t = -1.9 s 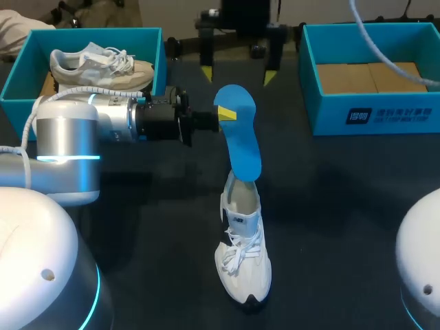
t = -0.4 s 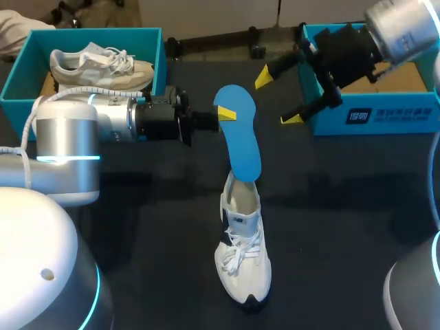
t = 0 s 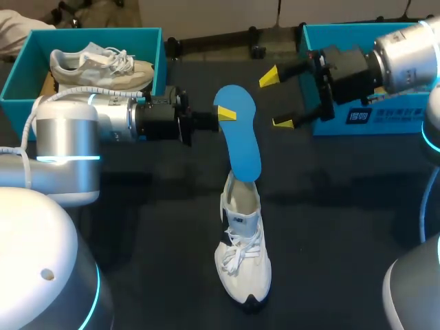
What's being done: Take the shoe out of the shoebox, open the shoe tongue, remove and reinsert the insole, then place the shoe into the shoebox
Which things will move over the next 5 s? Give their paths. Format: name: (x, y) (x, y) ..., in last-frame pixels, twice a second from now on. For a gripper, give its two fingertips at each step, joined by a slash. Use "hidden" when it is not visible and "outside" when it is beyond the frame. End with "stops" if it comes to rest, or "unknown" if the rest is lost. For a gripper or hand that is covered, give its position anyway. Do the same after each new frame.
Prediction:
blue and black insole: (239, 131) (239, 131) (224, 110) (215, 92) (217, 83) (219, 85) (219, 94) (221, 103) (222, 104) (230, 104) (237, 103)
robot's left gripper: (235, 118)/(235, 116) (236, 118)/(236, 116) (220, 97)/(220, 96) (211, 96)/(211, 96) (216, 94)/(217, 95) (216, 95)/(216, 98) (215, 98)/(215, 100) (218, 99)/(218, 101) (220, 96)/(219, 97) (227, 97)/(227, 99) (236, 96)/(236, 98)
robot's right gripper: (261, 86)/(272, 120) (266, 88)/(271, 122) (266, 90)/(270, 124) (266, 90)/(270, 124) (265, 90)/(270, 124) (266, 90)/(270, 124) (265, 90)/(270, 124) (265, 90)/(270, 124) (265, 89)/(270, 124) (265, 89)/(270, 124) (257, 93)/(260, 124)

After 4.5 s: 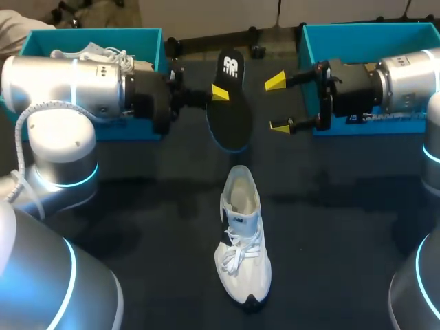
blue and black insole: (230, 104) (237, 103) (243, 102) (247, 101) (247, 102) (251, 106) (254, 109) (258, 112) (267, 121) (267, 127) (260, 134)
robot's left gripper: (227, 97)/(227, 99) (236, 96)/(236, 98) (243, 95)/(243, 97) (243, 94)/(242, 96) (244, 95)/(243, 97) (239, 96)/(235, 112) (221, 98)/(207, 132) (221, 119)/(206, 155) (204, 141)/(193, 181) (199, 142)/(195, 177) (198, 158)/(199, 189)
robot's right gripper: (265, 89)/(270, 124) (257, 93)/(260, 124) (249, 102)/(250, 117) (248, 105)/(249, 115) (249, 110)/(249, 112) (252, 112)/(252, 113) (257, 118)/(257, 119) (261, 118)/(261, 119) (271, 133)/(271, 133) (269, 139)/(269, 140) (262, 151)/(262, 151)

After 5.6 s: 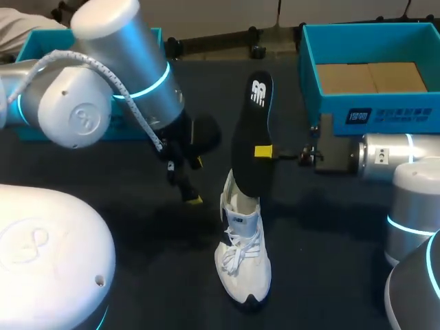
blue and black insole: (253, 137) (246, 141) (246, 142) (245, 140) (238, 141) (236, 148) (236, 153) (236, 150) stops
robot's left gripper: (198, 170)/(198, 201) (205, 182)/(202, 211) (209, 183)/(206, 213) (208, 193)/(203, 223) (208, 196)/(204, 226) (210, 195)/(207, 226) stops
robot's right gripper: (255, 153)/(256, 153) (246, 159)/(247, 159) (246, 159)/(246, 159) (246, 161)/(246, 160) (239, 160)/(239, 160) (236, 168)/(236, 168) (235, 174)/(235, 174) (234, 171)/(234, 171) (234, 165)/(235, 165) stops

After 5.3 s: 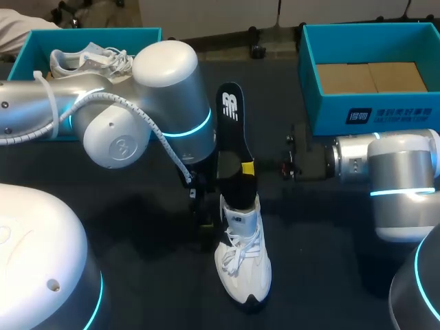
blue and black insole: (236, 148) (241, 146) (242, 152) (242, 157) (242, 164) (243, 174) (241, 176) (239, 175) (240, 175) (241, 177) (243, 185)
robot's right gripper: (238, 169)/(238, 168) (242, 165)/(242, 165) (243, 171)/(244, 171) (243, 177)/(243, 176) (243, 185)/(243, 184) (244, 196)/(244, 195) (243, 200)/(243, 200) (240, 194)/(240, 192) (240, 186)/(240, 183) (237, 178)/(237, 177) (242, 189)/(242, 188)

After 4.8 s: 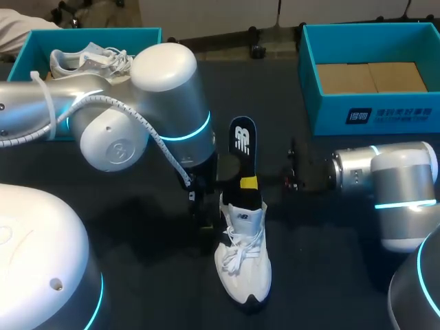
blue and black insole: (242, 181) (244, 190) (243, 189) (242, 191) (244, 198) (245, 205) (244, 206) (244, 207) (244, 212) (244, 219) (243, 219)
robot's right gripper: (240, 183)/(240, 183) (243, 195)/(243, 194) (238, 188)/(239, 184) (234, 177)/(233, 174) (238, 181)/(238, 181) (238, 191)/(238, 191) (238, 191)/(239, 191) (237, 180)/(238, 179) (239, 188)/(239, 188) (239, 193)/(240, 193) (233, 181)/(235, 181)

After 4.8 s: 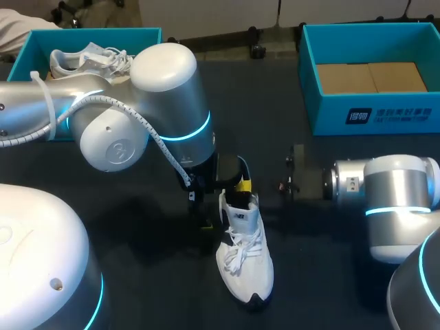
blue and black insole: (243, 219) (243, 220) (245, 227) (245, 228) (244, 228) (245, 228) (245, 228) (246, 229) (248, 229) (251, 229) (253, 228)
white sneaker with black accents: (243, 238) (244, 238) (245, 238) (245, 237) (245, 237) (245, 237) (246, 237) (246, 237) (248, 235) (251, 232) (254, 230)
robot's right gripper: (235, 187)/(238, 187) (232, 180)/(232, 180) (237, 190)/(237, 190) (235, 189)/(236, 190) (231, 185)/(232, 185) (236, 192)/(236, 192) (234, 197)/(234, 197) (230, 187)/(232, 189) (235, 191)/(235, 192) (234, 197)/(235, 197) (231, 184)/(240, 187)

